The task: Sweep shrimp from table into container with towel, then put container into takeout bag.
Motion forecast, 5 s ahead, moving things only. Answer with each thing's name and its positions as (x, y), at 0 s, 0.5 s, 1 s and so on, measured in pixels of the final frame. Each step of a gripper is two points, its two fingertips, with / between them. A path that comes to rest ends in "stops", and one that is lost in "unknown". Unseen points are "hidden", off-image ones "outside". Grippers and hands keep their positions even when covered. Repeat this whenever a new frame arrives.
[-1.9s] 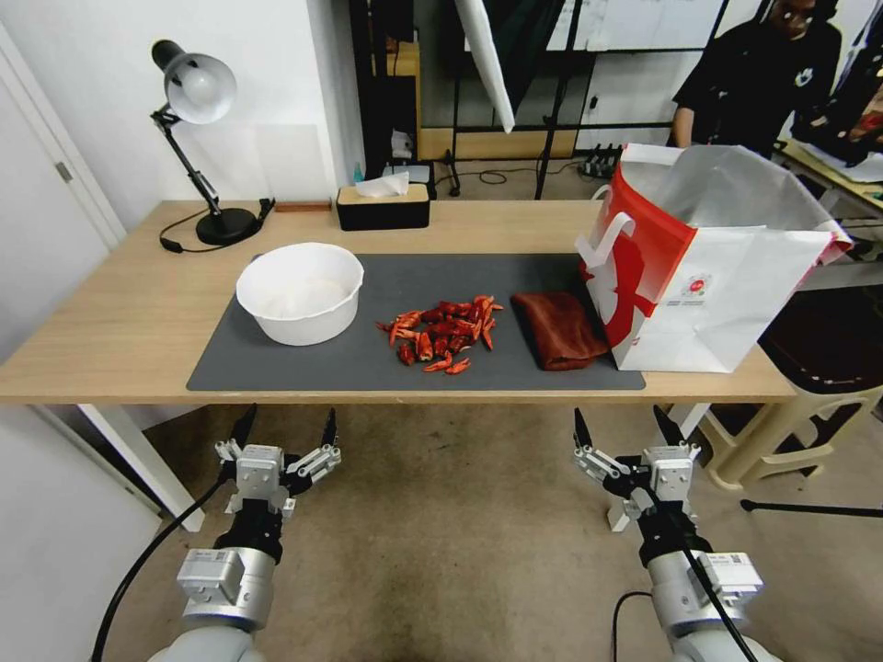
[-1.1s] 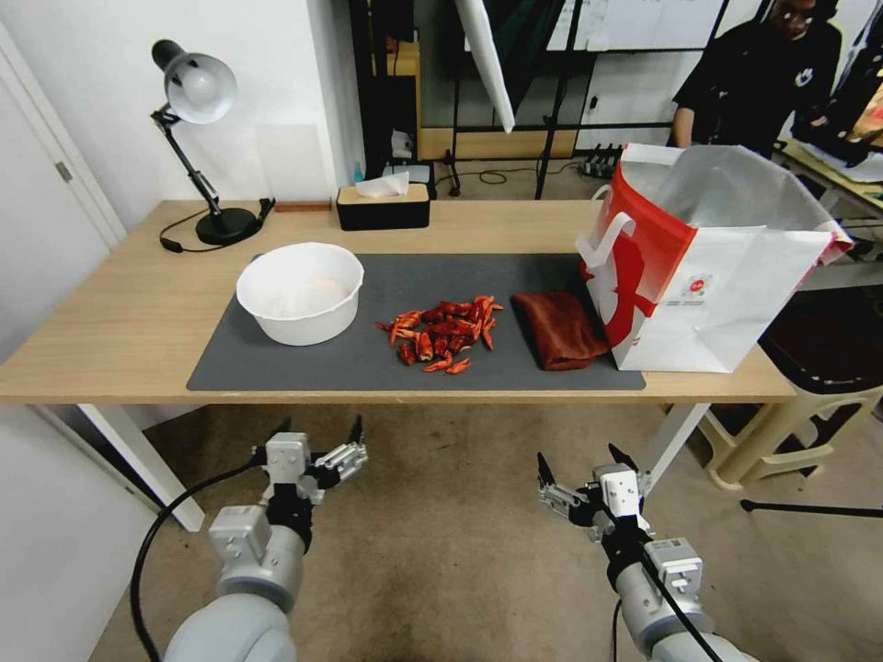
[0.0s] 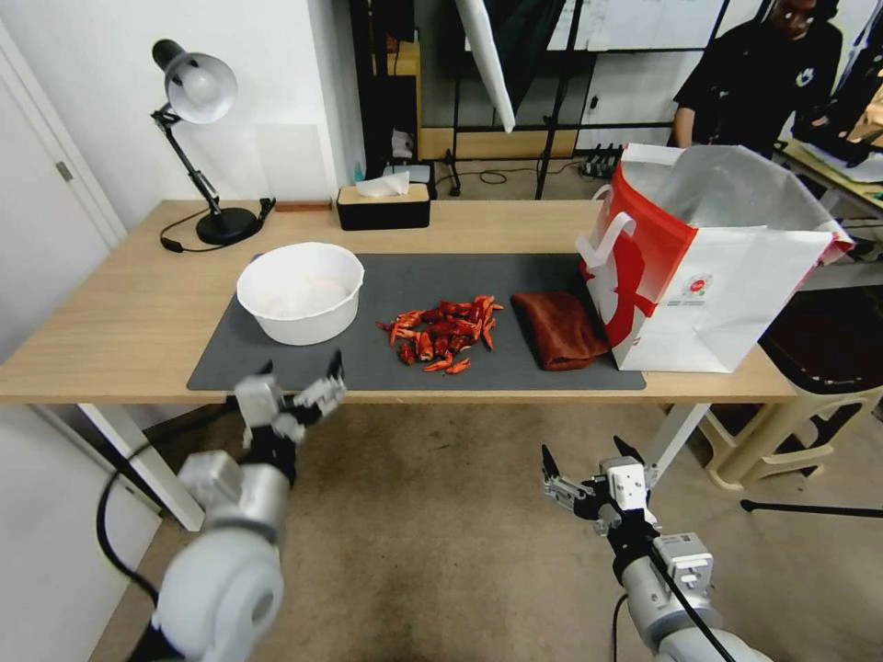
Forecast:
white plastic bowl: (301, 292) (301, 292) (301, 292) (301, 292) (301, 292) (301, 292) (302, 290) (310, 300) (327, 329) (343, 358) (355, 429)
robot's left gripper: (271, 365)/(336, 354) (263, 298)/(324, 303) (267, 232)/(312, 275) (274, 273)/(287, 332) (300, 290)/(293, 347) (300, 290)/(283, 341) (298, 310)/(285, 338) (289, 332)/(289, 332) (279, 334)/(279, 334) (301, 404)/(301, 404) (322, 506)/(322, 506)
robot's right gripper: (615, 439)/(545, 447) (613, 446)/(543, 454) (604, 446)/(536, 456) (586, 447)/(521, 459) (588, 452)/(522, 464) stops

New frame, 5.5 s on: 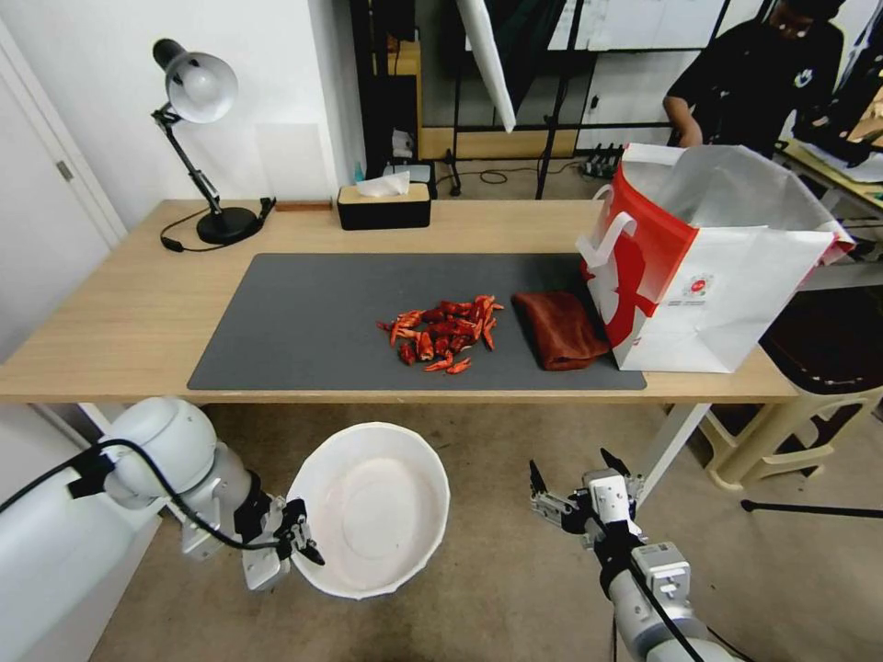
white plastic bowl: (367, 510) (386, 484) (404, 458) (421, 442) (434, 442) (447, 442) (444, 441) (438, 444) stops
robot's left gripper: (318, 560)/(318, 560) (340, 544)/(340, 544) (364, 504)/(364, 504) (375, 489)/(375, 489) (375, 490)/(375, 490) (403, 479)/(403, 479) (395, 477)/(395, 477) (390, 482)/(390, 483) stops
robot's right gripper: (602, 451)/(533, 463) (611, 447)/(540, 458) (612, 445)/(541, 455) (610, 445)/(540, 455) (605, 430)/(535, 439) (615, 374)/(547, 382) (602, 345)/(539, 356) (588, 313)/(530, 324) (591, 330)/(534, 331) (588, 340)/(535, 338) (571, 344)/(547, 342)

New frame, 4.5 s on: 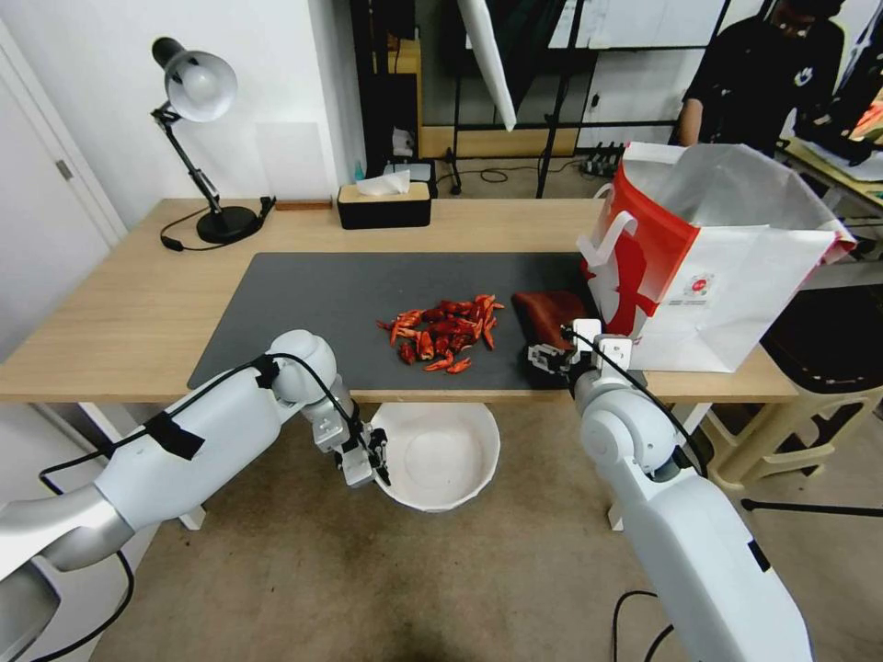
white plastic bowl: (432, 444) (432, 444) (429, 443) (427, 439) (424, 435) (425, 430) stops
pile of red shrimp: (443, 331) (443, 331) (443, 331) (442, 331) (442, 331) (437, 340) (431, 351) (429, 359) (428, 367) (426, 381) (425, 400)
reddish-brown towel: (559, 330) (556, 326) (549, 317) (530, 303) (510, 288) (489, 300) (473, 317) (473, 329) (475, 335) (470, 341) (466, 345)
robot's left gripper: (386, 481)/(386, 481) (387, 481)/(387, 481) (384, 481)/(384, 481) (381, 475)/(381, 475) (381, 475)/(381, 475) (382, 472)/(382, 472) (385, 465)/(385, 465) stops
robot's right gripper: (588, 340)/(535, 338) (571, 344)/(547, 342) (558, 335)/(556, 335) (541, 278)/(539, 279) (527, 289)/(524, 289) (505, 310)/(503, 311) (485, 347)/(483, 348) (487, 357)/(484, 358) (487, 360)/(484, 362) (484, 362)/(481, 363) (481, 364)/(478, 366)

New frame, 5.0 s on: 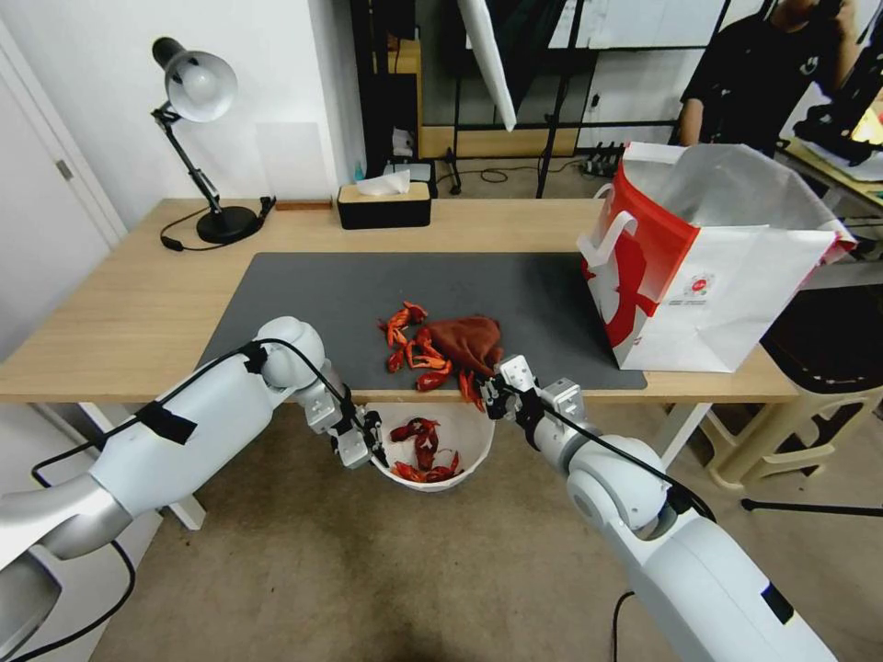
white plastic bowl: (426, 426) (423, 427) (422, 426) (419, 428) (419, 428) (418, 427) (413, 425) (405, 423) (399, 423) stops
pile of red shrimp: (425, 400) (423, 407) (419, 415) (418, 420) (417, 422) (415, 423) (410, 423) (403, 422) (399, 423) stops
reddish-brown towel: (466, 345) (461, 357) (461, 370) (463, 380) (461, 387) (473, 356) (485, 293) (456, 278) (424, 290) (411, 312) (406, 331)
robot's left gripper: (385, 464)/(385, 464) (381, 467)/(381, 467) (382, 465)/(381, 465) (379, 466)/(379, 466) (379, 465)/(379, 465) (381, 465)/(381, 465) (371, 465)/(370, 465) (362, 462)/(362, 462) (359, 464)/(358, 464) (357, 460)/(357, 460) (355, 455)/(355, 456)
robot's right gripper: (481, 364)/(478, 366) (473, 382)/(470, 383) (479, 398)/(476, 399) (479, 410)/(476, 412) (478, 418)/(475, 420) (481, 408)/(479, 409) (504, 287)/(502, 288) (463, 277)/(461, 278) (431, 310)/(429, 311) (428, 330)/(426, 332) (425, 348)/(424, 350)

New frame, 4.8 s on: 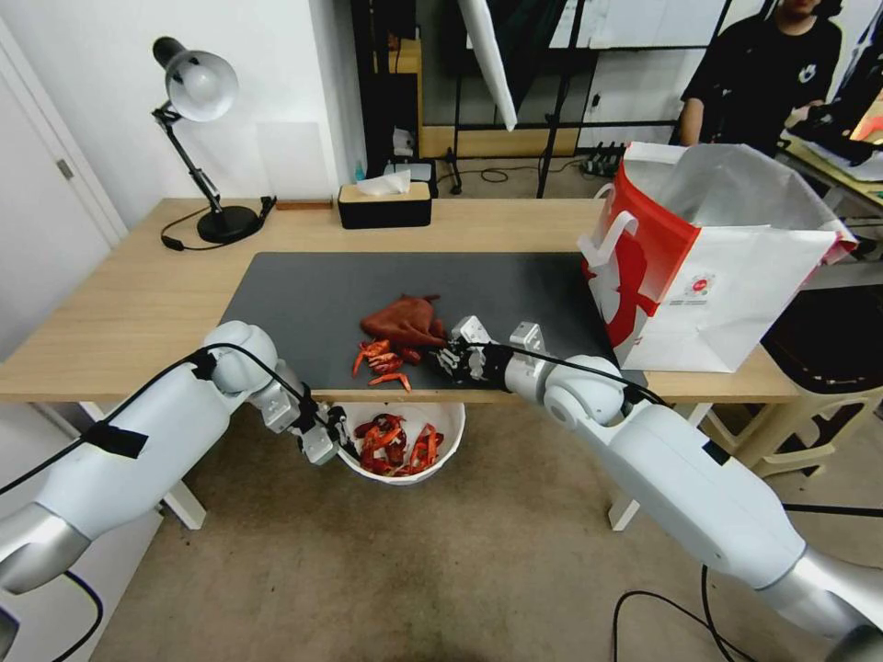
white plastic bowl: (397, 421) (397, 420) (396, 419) (396, 418) (395, 418) (388, 421) (368, 426) (349, 431) (349, 432) (351, 435) (355, 443)
pile of red shrimp: (395, 425) (394, 431) (394, 438) (393, 443) (392, 444) (385, 446) (368, 451) (352, 455) (352, 456) (352, 459) (356, 466)
reddish-brown towel: (406, 324) (407, 342) (408, 361) (409, 378) (415, 388) (416, 304) (381, 318) (346, 362) (348, 400) (376, 396) (458, 288)
robot's left gripper: (356, 458)/(356, 458) (354, 454)/(353, 454) (354, 454)/(354, 454) (353, 453)/(353, 453) (353, 454)/(352, 454) (346, 459)/(346, 459) (323, 474)/(323, 474) (316, 480)/(315, 480) (316, 480)/(316, 480) (318, 481)/(318, 481) (319, 489)/(319, 489)
robot's right gripper: (426, 341)/(424, 342) (426, 356)/(425, 358) (432, 379)/(430, 381) (437, 396)/(436, 398) (443, 407)/(442, 409) (437, 296)/(435, 298) (366, 330)/(364, 332) (365, 374)/(363, 376) (370, 417)/(368, 420) (385, 410)/(383, 412) (452, 301)/(450, 302)

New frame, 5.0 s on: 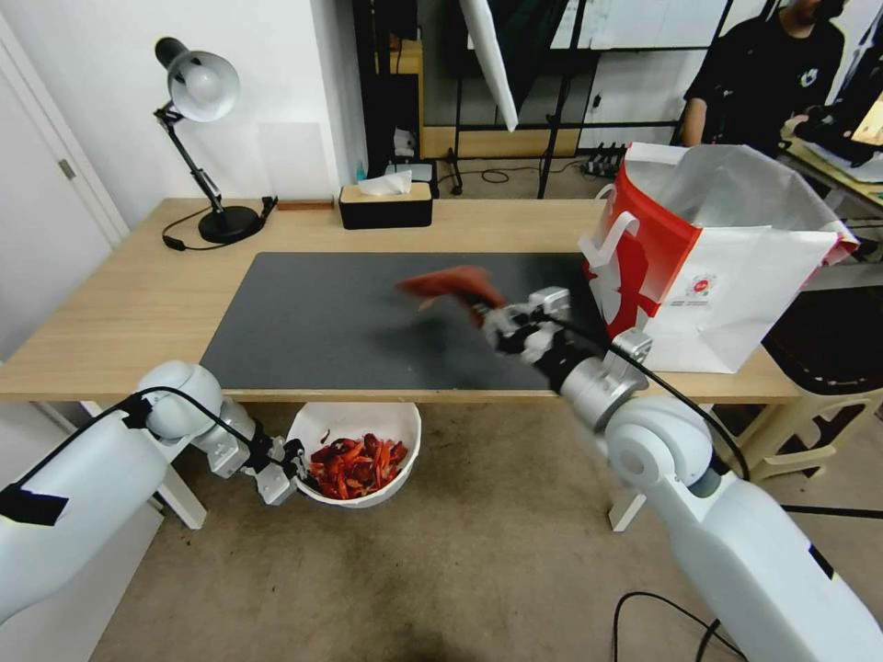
white plastic bowl: (355, 443) (357, 445) (359, 457) (362, 476) (377, 534) (385, 519) (393, 378) (440, 258) (508, 197) (575, 141) (632, 111)
pile of red shrimp: (356, 466) (358, 468) (360, 481) (362, 502) (377, 561) (385, 548) (400, 410) (444, 291) (512, 231) (578, 178) (630, 150)
reddish-brown towel: (458, 288) (515, 317) (539, 333) (539, 342) stops
robot's left gripper: (319, 489)/(319, 489) (323, 493)/(322, 494) (323, 497)/(323, 498) (322, 526)/(322, 526) (331, 578)/(331, 578) (336, 565)/(336, 565) (360, 442)/(360, 442) (415, 329)/(414, 329) (492, 263)/(492, 263) (554, 208)/(554, 209) (650, 182)/(650, 182)
robot's right gripper: (452, 301)/(450, 302) (554, 314)/(547, 315) (578, 331)/(539, 336) (596, 324)/(533, 327) (593, 331)/(526, 338) (624, 384)/(555, 388) (604, 426)/(538, 430) (588, 434)/(523, 440) (585, 444)/(519, 452) stops

